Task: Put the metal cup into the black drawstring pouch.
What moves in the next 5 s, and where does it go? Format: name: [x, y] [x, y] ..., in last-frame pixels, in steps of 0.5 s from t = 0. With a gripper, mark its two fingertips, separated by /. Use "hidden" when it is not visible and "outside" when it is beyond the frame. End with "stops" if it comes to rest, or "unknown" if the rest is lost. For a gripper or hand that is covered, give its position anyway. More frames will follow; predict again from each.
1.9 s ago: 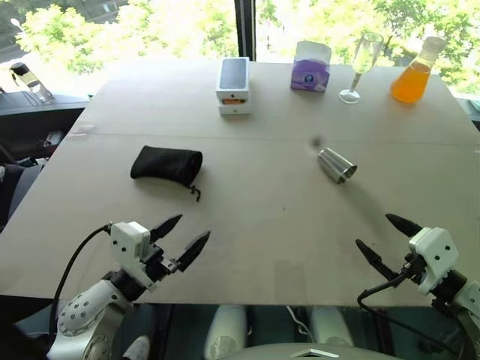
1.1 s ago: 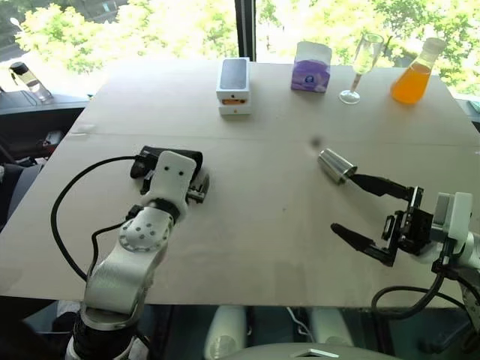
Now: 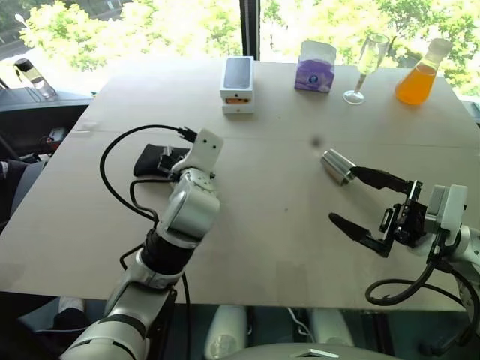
black drawstring pouch: [167, 165] [167, 165] [167, 165] [183, 164] [214, 163] [237, 166] [257, 171] [259, 172] [263, 173] [267, 171] [269, 166]
metal cup: [337, 165] [337, 165] [337, 165] [337, 165] [337, 165] [337, 164] [336, 163] [335, 163] [319, 172] [295, 186] [290, 182]
left gripper: [176, 161]/[205, 174] [181, 163]/[202, 173] [186, 165]/[196, 171] [204, 167]/[210, 172] [233, 171]/[237, 176] [254, 171]/[256, 176] [272, 171]/[274, 175] [274, 173]/[276, 177] [279, 173]/[280, 177] [283, 172]/[285, 176] [290, 170]/[291, 175]
right gripper: [329, 215]/[349, 169] [329, 216]/[349, 170] [326, 215]/[347, 170] [324, 213]/[347, 178] [321, 210]/[347, 190] [318, 188]/[341, 177] [313, 165]/[333, 159] [325, 163]/[332, 160] [321, 178]/[327, 175] [298, 194]/[303, 189] [290, 190]/[295, 186]

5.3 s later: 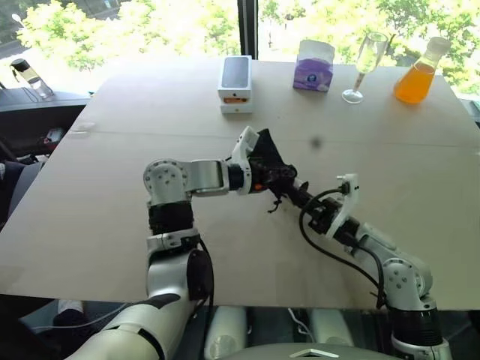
black drawstring pouch: [271, 163] [266, 161] [262, 155] [258, 157] [252, 159] [257, 172] [266, 179] [271, 176] [276, 177] [277, 177] [282, 174]
left gripper: [294, 169]/[295, 174] [291, 166]/[292, 171] [289, 166]/[290, 170] [284, 167]/[285, 171] [277, 168]/[277, 173] [277, 175]/[279, 179] [283, 176]/[285, 181] [289, 173]/[291, 179] [293, 174]/[294, 180] [286, 175]/[289, 180] [278, 170]/[284, 179]
right gripper: [285, 188]/[290, 184] [276, 182]/[281, 177] [268, 175]/[273, 171] [261, 176]/[266, 171] [253, 177]/[257, 172] [255, 187]/[261, 177] [272, 206]/[281, 193] [279, 219]/[291, 206] [274, 220]/[283, 214] [293, 216]/[296, 213] [325, 197]/[327, 193]

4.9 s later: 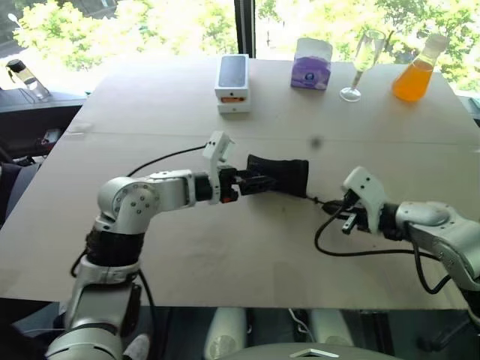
black drawstring pouch: [278, 176] [295, 164] [294, 165] [294, 165] [292, 164] [290, 162] [287, 160] [295, 151] [303, 142] [312, 135] [315, 137]
left gripper: [272, 176]/[276, 182] [299, 144]/[316, 167] [319, 142]/[329, 170] [327, 154]/[331, 163] [317, 156]/[318, 161] [296, 156]/[297, 160] [275, 155]/[275, 160] [284, 136]/[286, 141] [277, 128]/[284, 137] [245, 145]/[259, 157] [218, 155]/[235, 166]
right gripper: [322, 208]/[323, 204] [337, 152]/[340, 148] [332, 157]/[335, 154] [330, 158]/[332, 154] outside outside outside [375, 71]/[387, 63] [319, 128]/[338, 118] [328, 153]/[349, 142] [334, 173]/[361, 152]

